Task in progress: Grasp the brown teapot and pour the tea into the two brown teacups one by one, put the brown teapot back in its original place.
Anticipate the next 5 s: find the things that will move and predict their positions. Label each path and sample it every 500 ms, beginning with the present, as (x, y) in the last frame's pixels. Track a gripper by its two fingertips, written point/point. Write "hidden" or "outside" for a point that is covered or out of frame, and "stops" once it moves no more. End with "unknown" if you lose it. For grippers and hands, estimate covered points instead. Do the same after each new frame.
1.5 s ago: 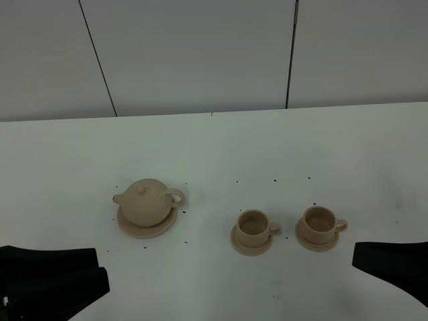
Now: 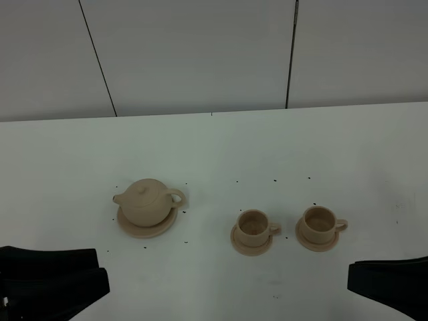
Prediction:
left gripper: (96, 258)/(108, 280) (97, 258)/(108, 280) (97, 259)/(108, 280) (97, 264)/(108, 286) (96, 266)/(107, 288) (96, 266)/(107, 287) (94, 259)/(105, 277) (90, 185)/(94, 191) (108, 138)/(110, 141) (154, 158)/(158, 162) (175, 201)/(179, 207)
right gripper: (354, 270)/(348, 278) (384, 281)/(374, 291) (414, 291)/(400, 303) outside outside outside outside outside outside outside outside

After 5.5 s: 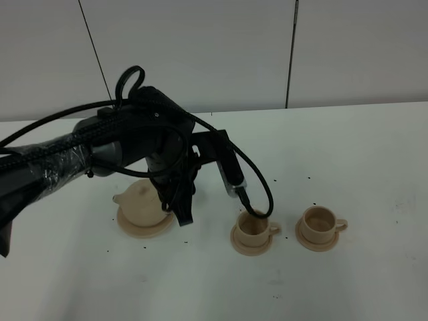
left gripper: (178, 203)/(182, 208) (177, 202)/(181, 207) (177, 200)/(181, 206) (180, 200)/(184, 206) (179, 205)/(183, 210) (176, 209)/(180, 214) (171, 212)/(175, 217) (167, 215)/(171, 221) (175, 211)/(179, 217) (183, 215)/(187, 220) (178, 221)/(182, 226)

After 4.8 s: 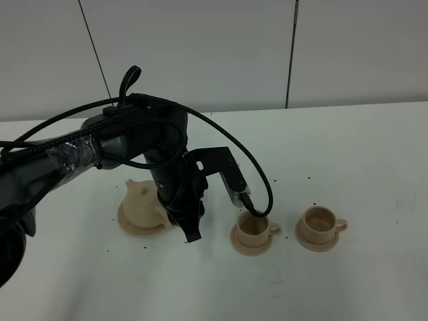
left gripper: (181, 220)/(185, 225) (173, 222)/(177, 227) (165, 223)/(169, 229) (156, 227)/(160, 232) (150, 229)/(155, 235) (143, 231)/(149, 237) (136, 229)/(142, 235) (130, 228)/(135, 234) (136, 218)/(142, 223) (130, 206)/(144, 212) (118, 211)/(134, 217)

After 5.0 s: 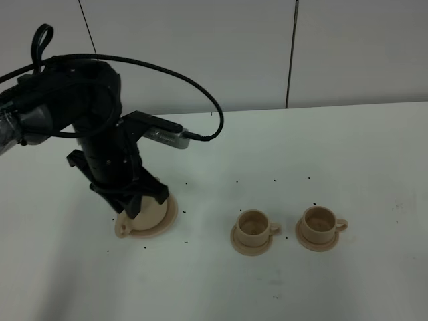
left gripper: (118, 211)/(134, 217) (94, 218)/(111, 226) (91, 219)/(111, 229) (96, 221)/(115, 232) (102, 222)/(120, 232) (110, 221)/(128, 231) (111, 221)/(129, 231) (115, 224)/(125, 229) stops

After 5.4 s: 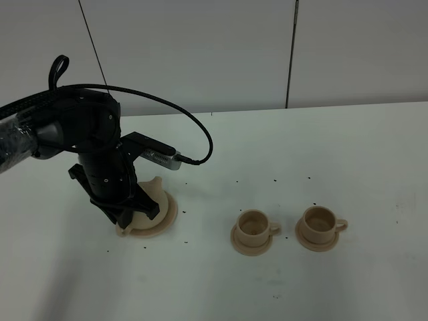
brown teapot: (143, 205) (143, 205) (149, 197) (156, 189) (163, 182) (176, 179) (196, 183) (204, 191) (224, 185) (252, 170) (271, 169)
left gripper: (117, 223)/(123, 227) (115, 220)/(121, 224) (122, 207)/(128, 211) (129, 194)/(134, 198) (136, 183)/(140, 187) (145, 181)/(148, 185) (163, 182)/(166, 186) (170, 190)/(173, 194) (189, 184)/(192, 188) (218, 167)/(220, 171) (239, 163)/(241, 167)

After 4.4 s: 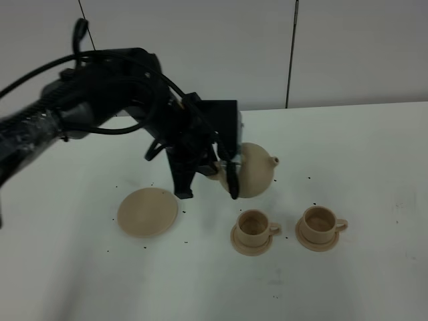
brown teapot: (247, 170) (266, 170) (283, 170) (288, 172) (291, 177) (291, 178) (291, 180) (292, 181) (294, 180) (295, 179) (297, 180)
left gripper: (212, 168)/(215, 173) (233, 164)/(235, 168) (252, 160)/(254, 164) (257, 159)/(259, 163) (261, 159)/(263, 162) (263, 159)/(265, 162) (265, 159)/(267, 162) (267, 158)/(269, 162) (270, 156)/(272, 160) (273, 155)/(275, 159) (277, 154)/(279, 159)

